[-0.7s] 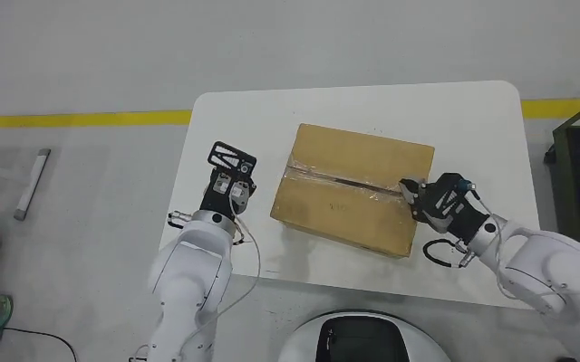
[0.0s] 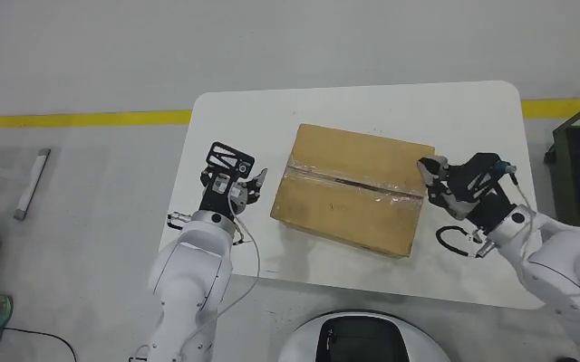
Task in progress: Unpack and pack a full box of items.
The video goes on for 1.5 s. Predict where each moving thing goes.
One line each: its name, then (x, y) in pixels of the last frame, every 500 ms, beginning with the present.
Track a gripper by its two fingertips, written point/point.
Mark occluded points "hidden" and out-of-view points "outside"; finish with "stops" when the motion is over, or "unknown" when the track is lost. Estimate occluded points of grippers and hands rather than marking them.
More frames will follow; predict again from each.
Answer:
taped brown cardboard box: (353, 188) (353, 188) (334, 183) (334, 183)
robot's left gripper: (213, 149)/(269, 174) (207, 147)/(273, 177) (207, 154)/(273, 181) (194, 155)/(264, 177)
robot's right gripper: (416, 162)/(417, 161) (456, 168)/(457, 168) (402, 149)/(403, 148) (465, 143)/(466, 143)

